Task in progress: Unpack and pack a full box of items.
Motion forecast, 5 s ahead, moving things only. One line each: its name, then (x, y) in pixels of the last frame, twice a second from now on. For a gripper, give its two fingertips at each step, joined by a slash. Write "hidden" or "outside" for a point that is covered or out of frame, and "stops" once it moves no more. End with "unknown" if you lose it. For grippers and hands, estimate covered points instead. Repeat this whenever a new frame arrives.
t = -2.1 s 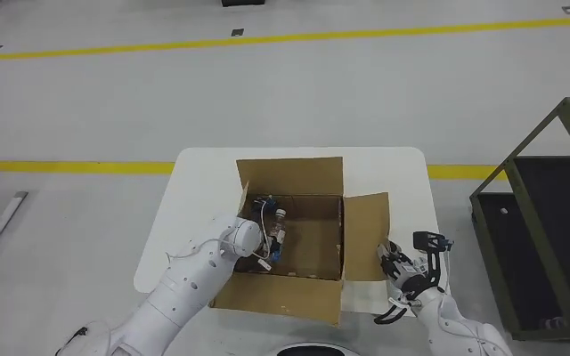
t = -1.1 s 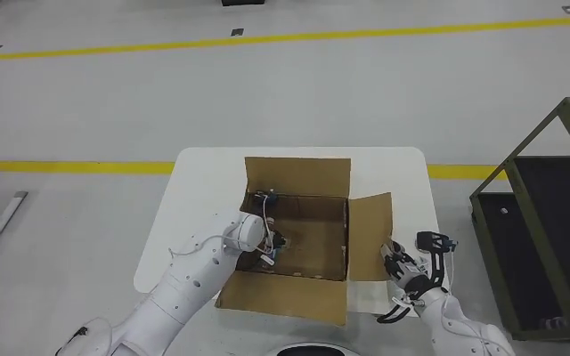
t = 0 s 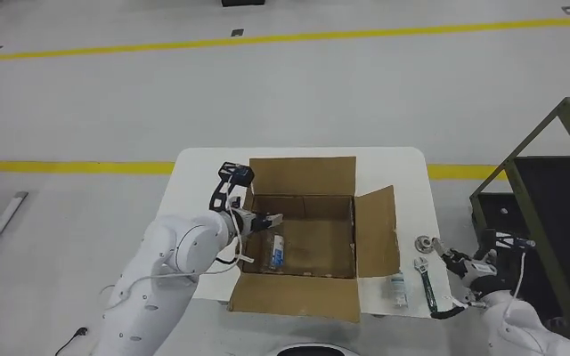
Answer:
small white spray bottle: (396, 287) (396, 287) (396, 287) (396, 287) (396, 287) (396, 287) (401, 280) (422, 254) (419, 227) (374, 225) (349, 224)
left gripper: (282, 218)/(276, 215) (282, 217)/(276, 215) (282, 217)/(276, 215) (282, 217)/(276, 215) (282, 217)/(276, 215) (282, 217)/(276, 215) (282, 217)/(276, 215) (282, 217)/(276, 215) (279, 213)/(272, 211) (258, 200)/(251, 200) (246, 194)/(239, 195)
right gripper: (435, 239)/(454, 252) (452, 275)/(474, 275) (419, 271)/(444, 271) (406, 277)/(431, 275) (394, 282)/(418, 279) (387, 286)/(408, 283) (391, 281)/(411, 279) (410, 256)/(432, 254) (405, 229)/(429, 226) (362, 227)/(385, 223) (338, 226)/(360, 222)

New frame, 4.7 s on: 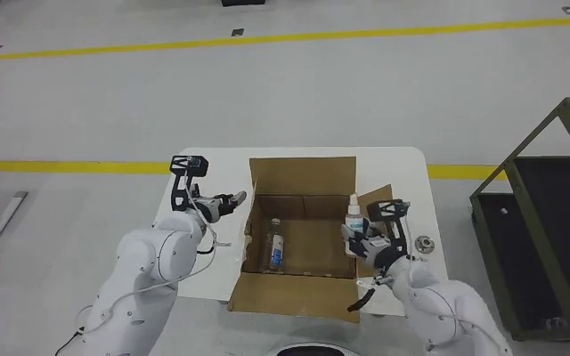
small white spray bottle: (354, 226) (345, 222) (305, 225) (294, 235) (291, 240) (289, 240) (289, 241) (309, 242) (302, 242) stops
right gripper: (343, 228)/(365, 223) (335, 224)/(356, 221) (297, 230)/(315, 227) (286, 241)/(302, 239) (284, 246)/(299, 244) (281, 247)/(297, 245) (275, 228)/(298, 226) (343, 201)/(354, 195) (404, 236)/(419, 227) (431, 251)/(447, 247) (443, 260)/(458, 256)

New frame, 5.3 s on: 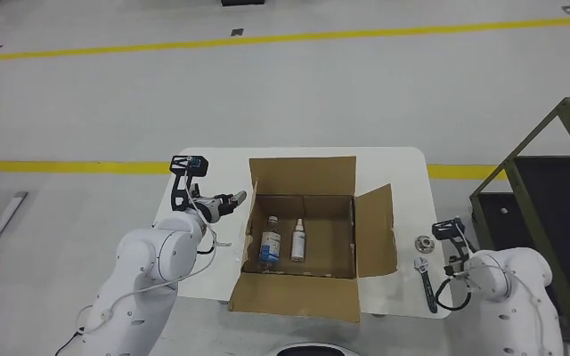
green-handled adjustable wrench: (427, 284) (427, 284) (427, 284) (427, 284) (427, 285) (427, 285) (426, 285) (425, 282) (426, 273) (430, 242) (424, 227)
right gripper: (446, 270)/(460, 264) (430, 279)/(447, 272) (417, 280)/(440, 278) (417, 283)/(437, 281) (420, 286)/(434, 283) (421, 286)/(432, 284) (421, 287)/(431, 285) (421, 284)/(430, 282) (422, 276)/(431, 272) (426, 245)/(434, 239) (419, 231)/(429, 225)

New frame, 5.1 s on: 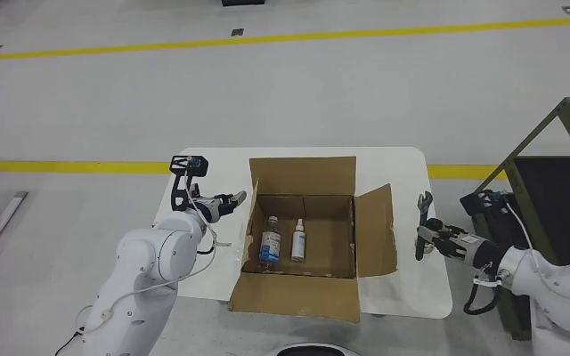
small white spray bottle: (298, 241) (298, 241) (298, 241) (298, 241) (298, 241) (298, 241) (298, 241) (298, 241) (293, 241) (286, 241) (286, 241)
green-handled adjustable wrench: (422, 225) (404, 224) (381, 218) (347, 215) (328, 221) (324, 227) (318, 239) (313, 247) (308, 250) stops
right gripper: (418, 230)/(427, 223) (400, 230)/(408, 222) (377, 222)/(385, 215) (343, 218)/(351, 210) (323, 224)/(330, 216) (320, 230)/(327, 223) (314, 240)/(322, 237) (309, 248)/(318, 245) (301, 248)/(314, 246) (289, 242)/(308, 240) (290, 225)/(307, 218)

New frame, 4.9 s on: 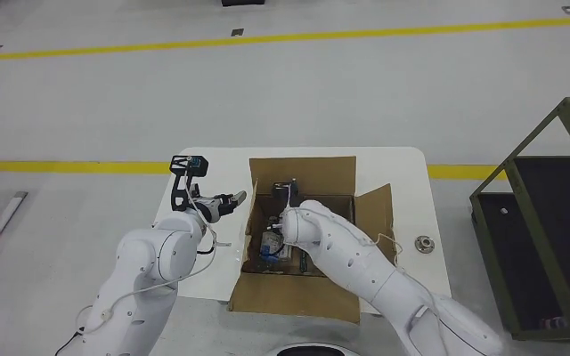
right gripper: (275, 225)/(295, 220) (347, 223)/(356, 212) (379, 239)/(385, 227) (402, 213)/(408, 198) (443, 228)/(455, 218) (444, 239)/(456, 229) (428, 242)/(443, 232) (421, 245)/(435, 234) (419, 246)/(432, 235) (418, 246)/(429, 236) (416, 240)/(428, 231)

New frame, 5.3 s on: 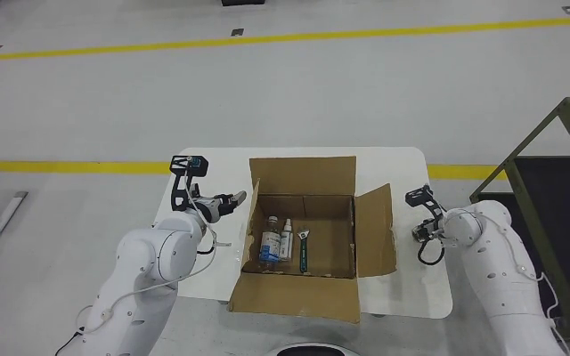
round metal flange: (421, 234) (418, 186) (382, 180) (341, 186) (320, 203) (313, 222) hidden hidden (314, 244) stops
right gripper: (415, 237)/(427, 228) (414, 189)/(424, 179) (377, 182)/(386, 172) (335, 187)/(344, 179) (313, 205)/(324, 197) (308, 230)/(319, 222) (310, 245)/(323, 237) (306, 243)/(322, 234) (313, 212)/(329, 202) (389, 173)/(397, 163) (432, 193)/(440, 185)

